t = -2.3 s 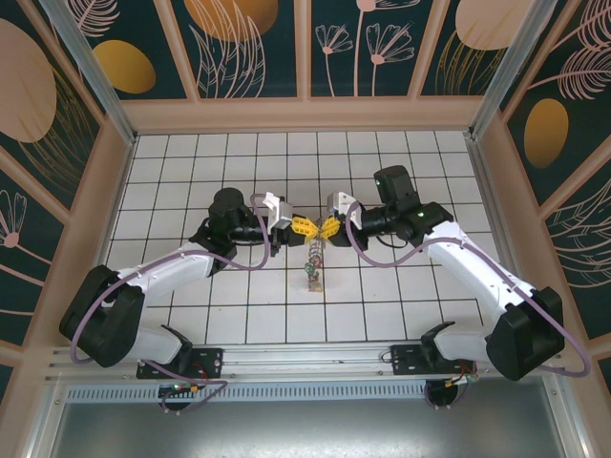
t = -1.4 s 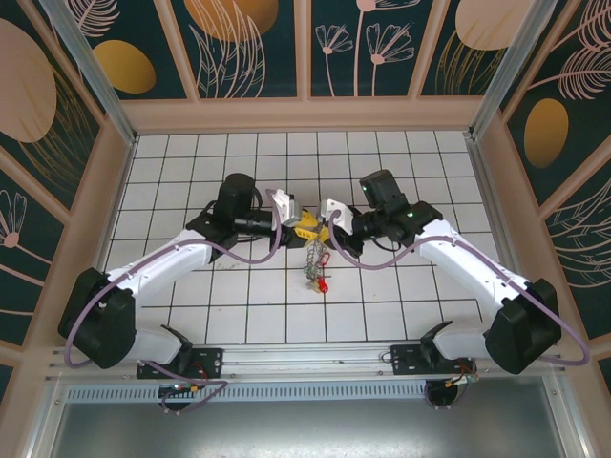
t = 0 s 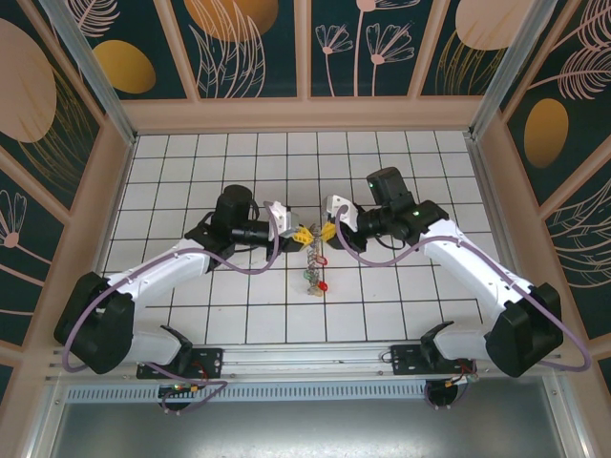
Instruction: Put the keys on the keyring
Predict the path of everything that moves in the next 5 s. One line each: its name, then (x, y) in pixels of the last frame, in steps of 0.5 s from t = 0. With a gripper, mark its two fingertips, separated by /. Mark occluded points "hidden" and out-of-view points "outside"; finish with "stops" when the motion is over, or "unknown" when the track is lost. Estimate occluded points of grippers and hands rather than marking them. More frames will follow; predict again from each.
robot's left gripper: (312, 239)/(312, 240) (313, 237)/(313, 237) (314, 234)/(314, 234) (314, 228)/(314, 229) (315, 231)/(315, 231) (316, 232)/(316, 232) (317, 231)/(317, 231) (316, 226)/(316, 232) (313, 233)/(313, 236) stops

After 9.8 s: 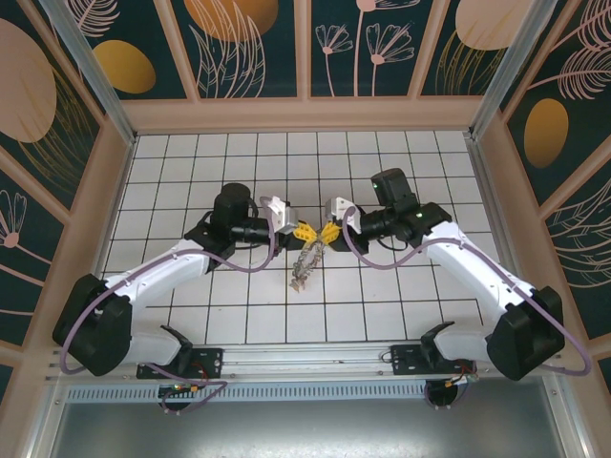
metal keyring with tagged keys: (308, 258) (313, 255) (319, 253) (321, 256) (315, 258) (310, 258) (322, 260) (320, 263) (318, 265) (316, 265) (313, 260)
robot's right gripper: (323, 241)/(323, 237) (321, 238)/(322, 232) (327, 234)/(328, 224) (326, 241)/(325, 231) (321, 237)/(321, 237) (318, 236)/(317, 235) (323, 234)/(323, 234) (327, 232)/(327, 232) (326, 226)/(327, 221) (329, 247)/(334, 229) (318, 260)/(320, 239)

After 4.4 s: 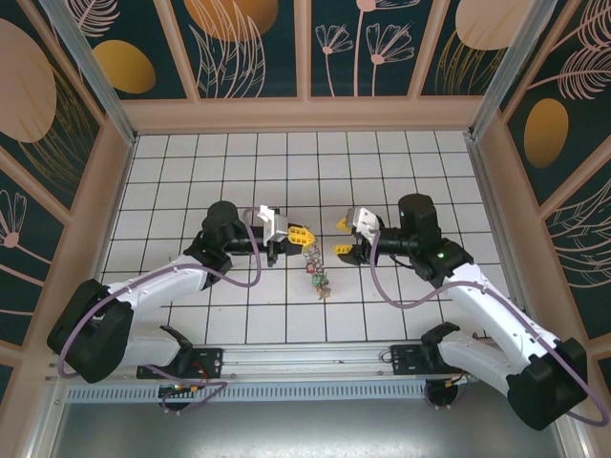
metal keyring with tagged keys: (316, 266) (314, 261) (311, 256) (309, 253) (310, 255) (315, 250) (313, 247) (310, 248) (308, 249) (310, 243) (312, 227)
robot's left gripper: (314, 240)/(314, 240) (313, 239)/(313, 240) (312, 238)/(312, 238) (312, 234)/(312, 235) (312, 231)/(312, 232) (312, 227)/(312, 228) (312, 226)/(312, 226) (312, 228)/(312, 229) (311, 224)/(311, 225) (307, 218)/(307, 219) (309, 215)/(312, 222)
robot's right gripper: (332, 247)/(337, 229) (320, 258)/(322, 238) (314, 263)/(320, 244) (311, 247)/(320, 231) (316, 237)/(316, 235) (320, 235)/(320, 235) (322, 229)/(322, 229) (324, 230)/(324, 230) (325, 222)/(325, 222) (322, 211)/(323, 211) (326, 203)/(326, 203)

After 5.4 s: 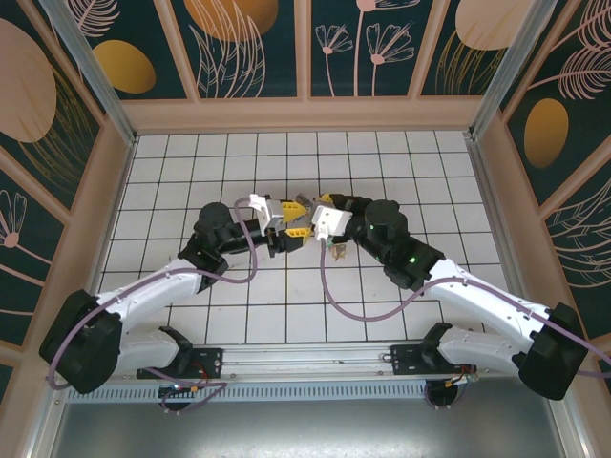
metal keyring with tagged keys: (314, 222) (313, 226) (308, 236) (305, 232) (303, 229) (300, 225) (297, 229) (295, 234) (298, 230) (293, 219) (280, 221)
robot's left gripper: (306, 212)/(312, 229) (284, 177)/(300, 197) (297, 185)/(307, 193) (304, 192)/(311, 199) (302, 203)/(306, 209) (303, 206)/(304, 209) (305, 204)/(305, 207) (304, 204)/(304, 205) (304, 204)/(304, 204) (295, 192)/(295, 193) (287, 175)/(287, 175)
robot's right gripper: (325, 198)/(325, 198) (324, 199)/(324, 199) (317, 198)/(317, 198) (313, 197)/(313, 197) (310, 194)/(310, 194) (308, 191)/(308, 191) (306, 193)/(306, 192) (306, 193)/(306, 193) (308, 195)/(307, 192) (329, 192)/(330, 180) (339, 212)/(352, 189)

